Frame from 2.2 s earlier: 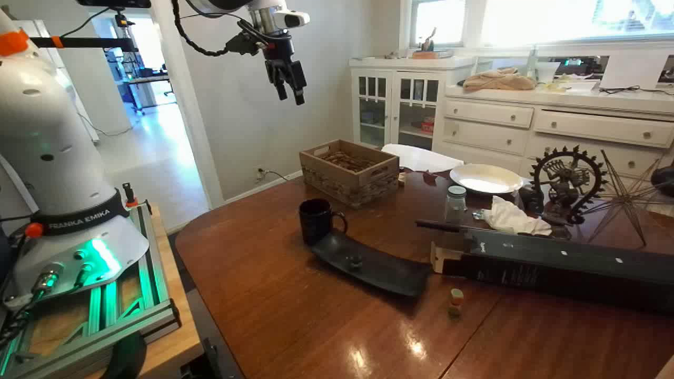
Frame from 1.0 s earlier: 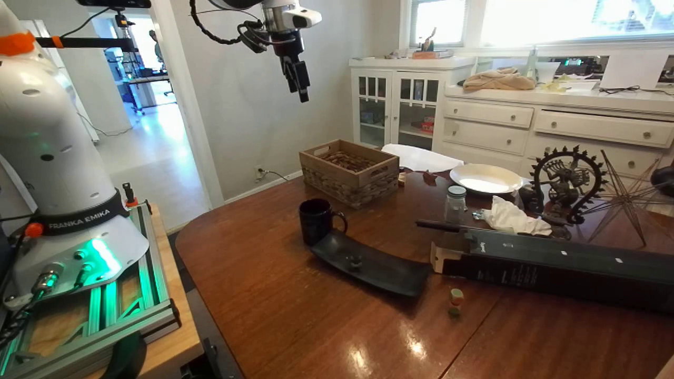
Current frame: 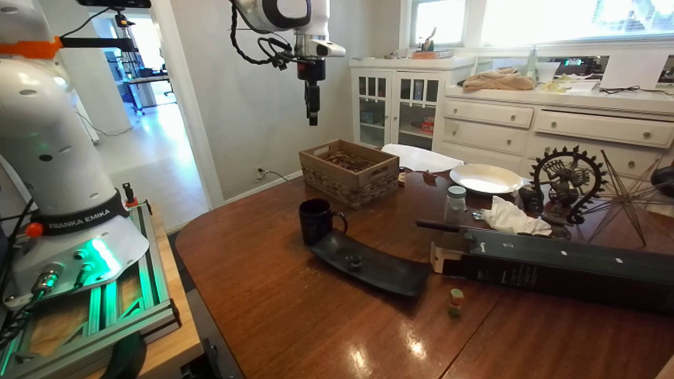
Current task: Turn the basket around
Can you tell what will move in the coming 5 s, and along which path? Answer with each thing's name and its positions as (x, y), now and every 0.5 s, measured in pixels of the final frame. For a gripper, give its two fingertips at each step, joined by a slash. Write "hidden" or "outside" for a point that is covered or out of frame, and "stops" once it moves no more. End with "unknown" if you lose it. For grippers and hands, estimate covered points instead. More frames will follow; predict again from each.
woven wooden basket: (350, 173) (350, 173) (350, 173) (350, 173) (350, 173) (350, 173) (350, 173) (350, 173) (349, 172) (339, 170) (335, 169)
gripper: (314, 125)/(311, 118) (311, 136)/(308, 130) (315, 136)/(316, 129) (321, 142)/(326, 133) (323, 150)/(327, 140) (325, 157)/(328, 148) (325, 163)/(330, 154) (325, 166)/(330, 157) (328, 167)/(330, 163) stops

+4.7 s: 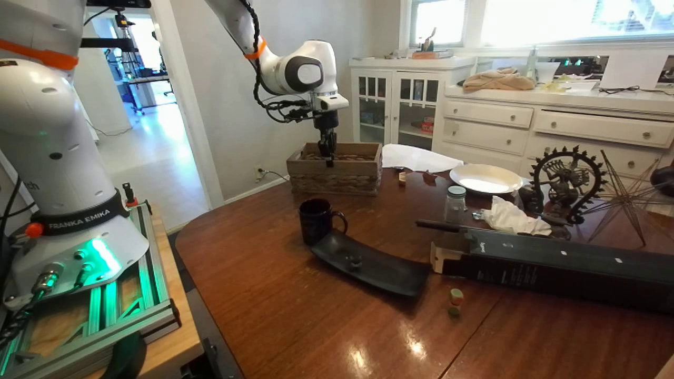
gripper: (331, 166)/(332, 165) (334, 166)/(334, 165) (336, 166)/(337, 165) (336, 166)/(337, 165) (338, 164)/(338, 163) (343, 166)/(341, 165) (347, 169)/(344, 168) (352, 165)/(339, 161) (338, 161)/(329, 153) (317, 158)/(312, 153) (309, 154)/(307, 149)

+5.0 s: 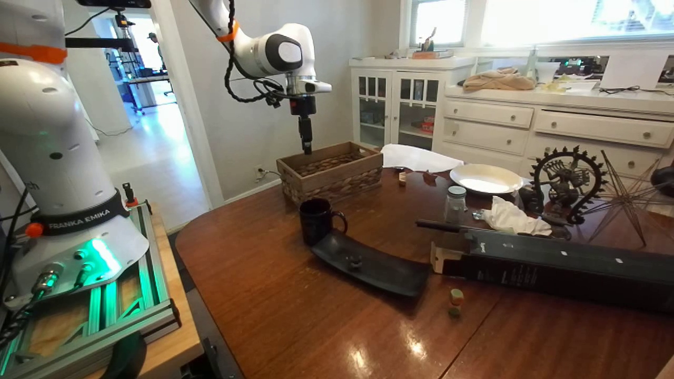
gripper: (309, 154)/(307, 149) (312, 153)/(311, 148) (312, 152)/(318, 148) (299, 161)/(309, 156) (291, 165)/(305, 159) (286, 169)/(301, 161) (282, 173)/(297, 166) (286, 180)/(297, 174) (293, 181)/(297, 178) (301, 182)/(304, 180) (310, 181)/(312, 180)

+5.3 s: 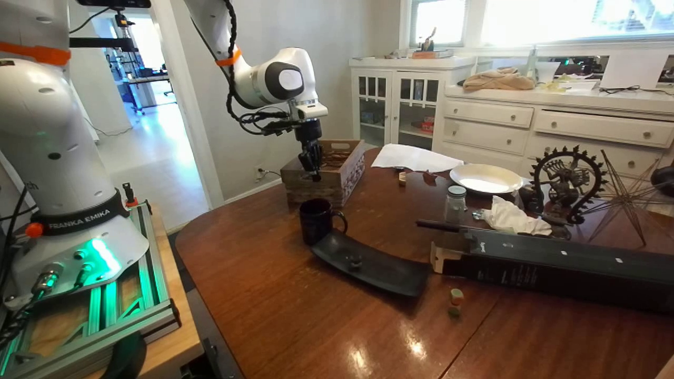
woven wooden basket: (323, 173) (325, 173) (325, 175) (326, 175) (326, 175) (327, 174) (331, 172) (336, 171) (343, 171) stops
gripper: (317, 181)/(318, 179) (324, 181)/(325, 179) (326, 180)/(330, 174) (312, 176)/(324, 169) (308, 174)/(325, 168) (306, 177)/(323, 170) (312, 177)/(321, 174) (323, 176)/(325, 175) (335, 178)/(335, 177) (343, 181)/(343, 179) (340, 175)/(343, 169)

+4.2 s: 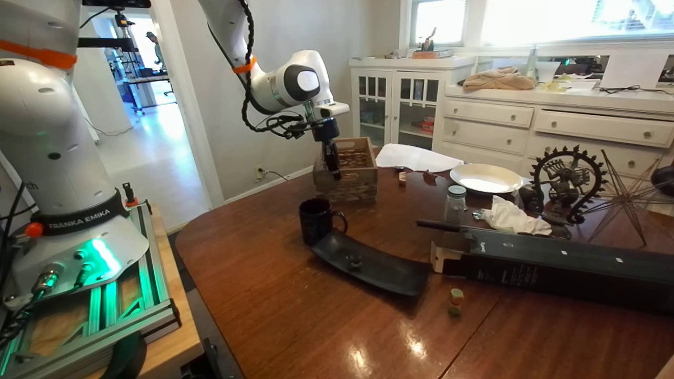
gripper: (339, 180)/(339, 178) (345, 179)/(345, 176) (330, 173)/(337, 166) (311, 171)/(325, 165) (308, 174)/(325, 168) (316, 177)/(324, 175) (325, 177)/(330, 175) (333, 176)/(337, 175) (337, 178)/(342, 176) (336, 175)/(348, 169) (335, 166)/(343, 155)

